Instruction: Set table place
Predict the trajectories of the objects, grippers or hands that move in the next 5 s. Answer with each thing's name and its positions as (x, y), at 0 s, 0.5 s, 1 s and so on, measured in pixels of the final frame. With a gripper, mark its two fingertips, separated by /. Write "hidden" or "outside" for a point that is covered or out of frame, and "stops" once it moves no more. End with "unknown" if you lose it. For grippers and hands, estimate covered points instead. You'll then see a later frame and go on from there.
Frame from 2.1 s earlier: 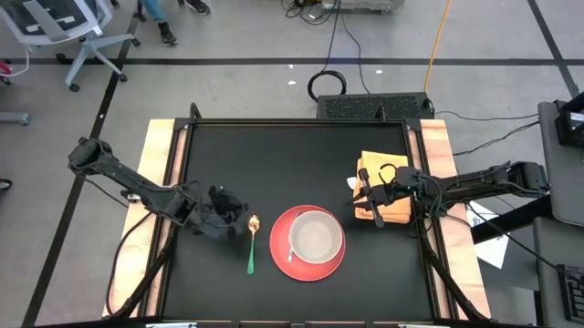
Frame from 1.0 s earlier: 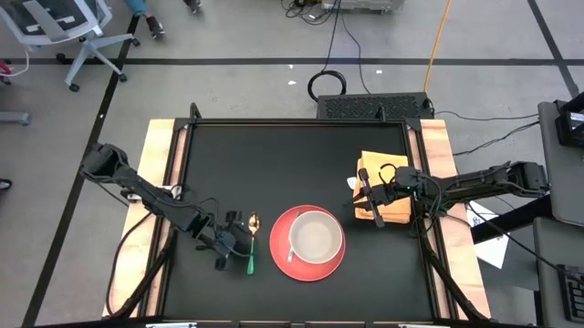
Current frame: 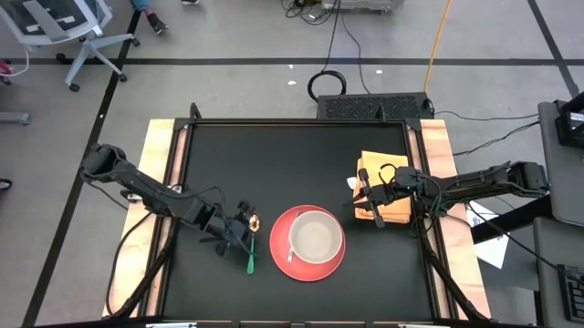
left gripper: (236, 246)/(249, 229) (239, 248)/(254, 232) (241, 249)/(257, 235) (242, 250)/(258, 238) (243, 250)/(261, 240) (244, 246)/(262, 239) (244, 244)/(262, 239) (244, 241)/(262, 238) (246, 240)/(261, 238) (249, 240)/(258, 238) (254, 239)/(260, 237)

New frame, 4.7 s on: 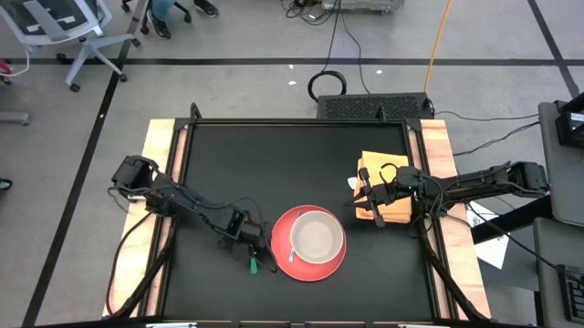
gold spoon with green handle: (254, 242) (260, 240) (263, 245) (272, 247) (306, 236) (323, 227) (325, 229) (327, 231) stops
left gripper: (251, 240)/(256, 239) (256, 239)/(262, 236) (259, 244)/(264, 241) (269, 247)/(273, 243) (306, 238)/(307, 233) (326, 227)/(324, 223) (330, 228)/(328, 224) (334, 229)/(332, 225) (332, 231)/(331, 227) stops
right gripper: (345, 202)/(346, 206) (345, 202)/(346, 206) (345, 202)/(346, 206) (345, 202)/(346, 206) (345, 202)/(346, 206) (345, 201)/(346, 205) (348, 194)/(349, 197) (351, 188)/(351, 190) stops

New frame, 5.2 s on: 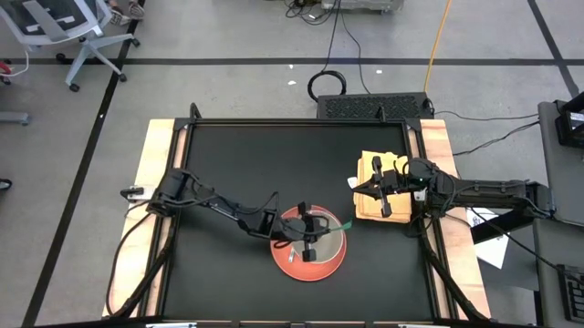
gold spoon with green handle: (325, 234) (328, 234) (328, 235) (328, 238) (324, 249) stops
left gripper: (330, 233)/(328, 230) (331, 235)/(329, 231) (331, 236)/(330, 232) (330, 241)/(330, 234) (333, 249)/(333, 237) (294, 218)/(296, 208) (262, 191)/(262, 189) (254, 187)/(254, 184) (245, 182)/(245, 180) (238, 180)/(238, 178) (238, 186)/(238, 184)
right gripper: (351, 189)/(351, 191) (352, 187)/(352, 190) (353, 186)/(353, 189) (353, 184)/(353, 187) (353, 184)/(353, 187) (353, 187)/(353, 190) (355, 186)/(355, 189) (359, 187)/(359, 190) (363, 188)/(363, 191) (367, 189)/(367, 192) (367, 192)/(367, 194)

